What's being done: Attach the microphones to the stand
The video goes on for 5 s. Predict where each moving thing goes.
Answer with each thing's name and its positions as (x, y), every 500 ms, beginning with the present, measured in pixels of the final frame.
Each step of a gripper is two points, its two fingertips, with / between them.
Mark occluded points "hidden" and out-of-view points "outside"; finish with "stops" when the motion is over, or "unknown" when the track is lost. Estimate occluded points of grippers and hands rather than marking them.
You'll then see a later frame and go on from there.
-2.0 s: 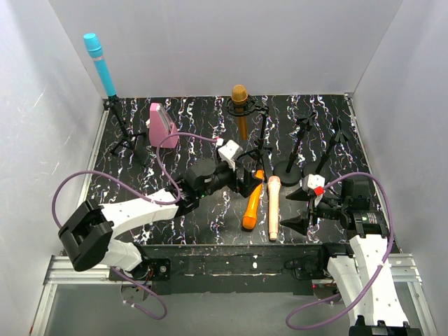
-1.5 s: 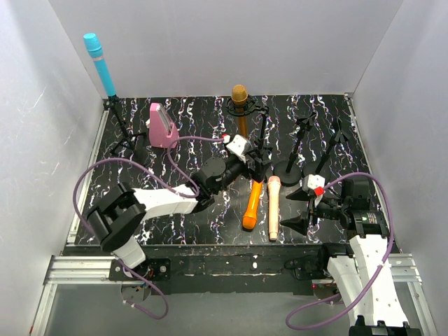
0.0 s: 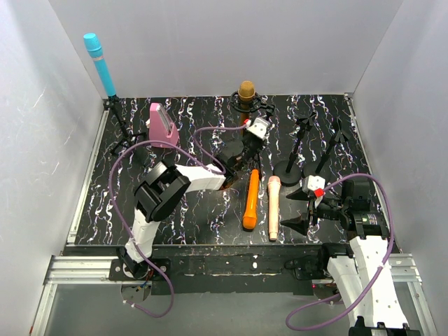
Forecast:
gold microphone: (246, 107) (193, 104) (143, 116) (114, 133) (113, 134) (111, 141) stops
black tripod stand with shock mount: (256, 134) (206, 131) (162, 142) (134, 156) stops
orange microphone: (252, 200) (244, 201) stops
robot's left gripper: (266, 120)/(268, 121) (217, 110)/(219, 111) (170, 125)/(173, 125) (142, 137)/(144, 137) (143, 133)/(145, 134) (138, 133)/(148, 134) (130, 144)/(155, 144) (139, 155)/(163, 154) (166, 174)/(182, 174) (211, 179)/(225, 182) (265, 166)/(280, 180)
robot's right gripper: (280, 221)/(285, 197) (280, 221)/(285, 197) (280, 222)/(285, 198) (280, 222)/(285, 198) (280, 222)/(285, 198) (280, 222)/(285, 198) (280, 222)/(285, 198) (281, 222)/(287, 198) (290, 210)/(299, 186) (293, 186)/(307, 175) (297, 190)/(315, 182)

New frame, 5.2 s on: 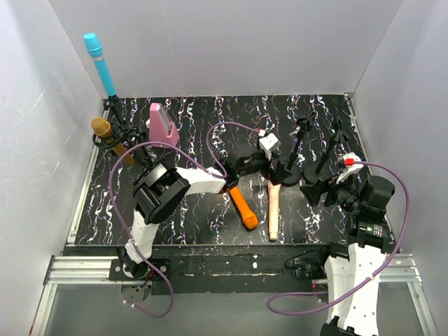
black round-base microphone stand: (295, 153) (295, 153) (295, 151) (273, 136) (231, 117) (209, 171) (210, 176) (210, 178) (209, 181) stops
robot's left gripper: (279, 157)/(292, 173) (296, 140)/(307, 154) (307, 140)/(309, 142) (304, 124)/(305, 126) (243, 106)/(244, 108) (220, 161)/(221, 163) (221, 162)/(222, 164) (219, 162)/(221, 164) (205, 155)/(218, 171) (195, 163)/(211, 180) (181, 172)/(200, 180)

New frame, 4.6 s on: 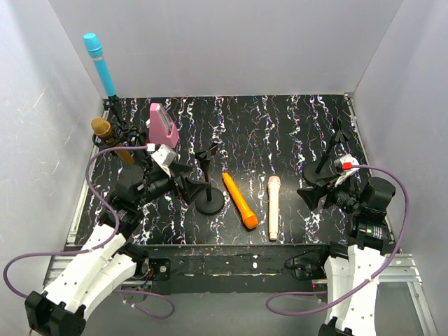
pale pink microphone: (274, 208) (274, 208) (274, 208) (274, 208) (274, 208) (275, 207) (274, 193) (270, 160) (275, 121) (276, 111) (280, 115)
robot's left gripper: (192, 168)/(209, 183) (180, 176)/(200, 183) (175, 181)/(195, 184) (170, 184)/(190, 183) (171, 184)/(191, 183) (169, 184)/(189, 184) (172, 180)/(191, 186) (183, 165)/(199, 176) (221, 140)/(234, 150) (272, 136)/(292, 151) (278, 140)/(285, 145)
robot's right gripper: (298, 189)/(315, 179) (296, 191)/(311, 181) (279, 198)/(289, 188) (269, 187)/(284, 188) (265, 195)/(284, 197) (270, 197)/(280, 197) (267, 194)/(275, 193) (259, 154)/(265, 149) (263, 115)/(268, 107) (267, 103)/(271, 99) (270, 109)/(273, 104)

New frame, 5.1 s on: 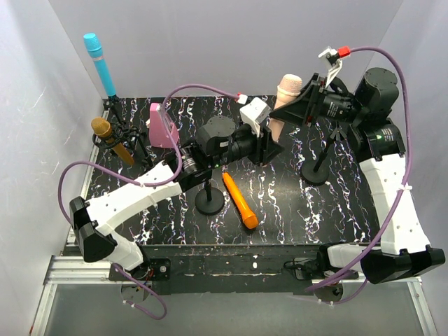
pale pink microphone: (281, 116) (284, 118) (284, 120) (284, 120) (284, 121) (284, 123) (283, 124) (282, 125) (281, 125) stops
robot's left gripper: (277, 142)/(284, 147) (277, 144)/(283, 150) (277, 147)/(283, 153) (283, 142)/(289, 147) (281, 145)/(287, 151) (264, 133)/(269, 139) (278, 139)/(290, 153) (284, 145)/(289, 151) (284, 144)/(289, 149) (252, 129)/(271, 148) (192, 149)/(215, 170)
robot's right gripper: (269, 113)/(273, 107) (268, 125)/(270, 118) (271, 127)/(273, 121) (276, 108)/(275, 101) (274, 109)/(273, 105) (274, 111)/(274, 104) (273, 112)/(273, 106) (273, 115)/(272, 108) (272, 117)/(272, 112) (275, 113)/(275, 105) (269, 117)/(269, 109)

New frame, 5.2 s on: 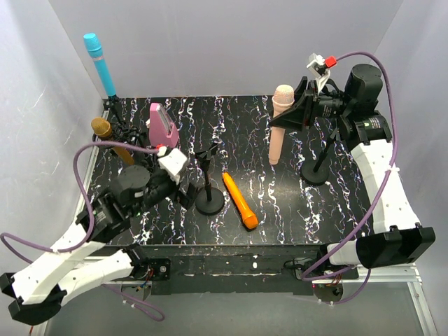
pale pink microphone: (279, 124) (276, 134) (276, 139) (277, 142) (278, 145) (278, 146) (273, 149) (264, 164) (260, 179) (259, 181) (262, 178)
robot's left gripper: (182, 163)/(204, 184) (196, 167)/(216, 184) (206, 166)/(214, 172) (209, 168)/(211, 170) (212, 163)/(213, 165) (220, 167)/(221, 169) (210, 164)/(219, 179) (190, 153)/(208, 173) (186, 154)/(204, 175) (189, 147)/(206, 171) (185, 149)/(202, 173)
robot's right gripper: (269, 121)/(269, 113) (266, 131)/(266, 123) (266, 136)/(266, 128) (267, 139)/(266, 131) (268, 143)/(267, 135) (268, 147)/(267, 138) (264, 143)/(263, 134) (251, 168)/(249, 158) (249, 180)/(246, 171) (248, 187)/(245, 178) (251, 174)/(249, 164)

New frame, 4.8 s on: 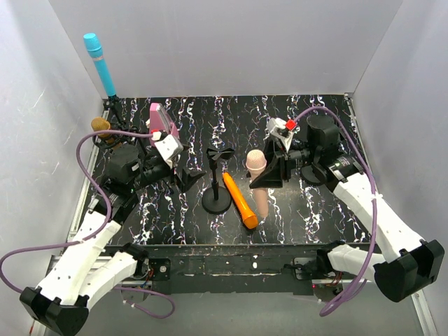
pale pink microphone: (259, 182) (270, 162) (288, 123) (312, 118) (293, 124) (270, 132) (262, 134) (258, 135) (254, 136) (251, 138) (240, 139)
robot's left gripper: (189, 147)/(206, 171) (174, 158)/(193, 182) (176, 159)/(194, 177) (175, 156)/(193, 173) (189, 146)/(204, 172) (203, 141)/(214, 168) (205, 135)/(217, 161) (210, 140)/(220, 165) (212, 145)/(221, 167) (217, 152)/(220, 159) (217, 154)/(221, 161)
robot's right gripper: (249, 184)/(246, 175) (257, 171)/(254, 159) (269, 130)/(270, 120) (301, 107)/(312, 103) (280, 117)/(289, 112) (257, 125)/(266, 118) (251, 126)/(260, 120) (248, 127)/(257, 121) (243, 128)/(251, 122) (241, 130)/(249, 125) (226, 132)/(234, 126)

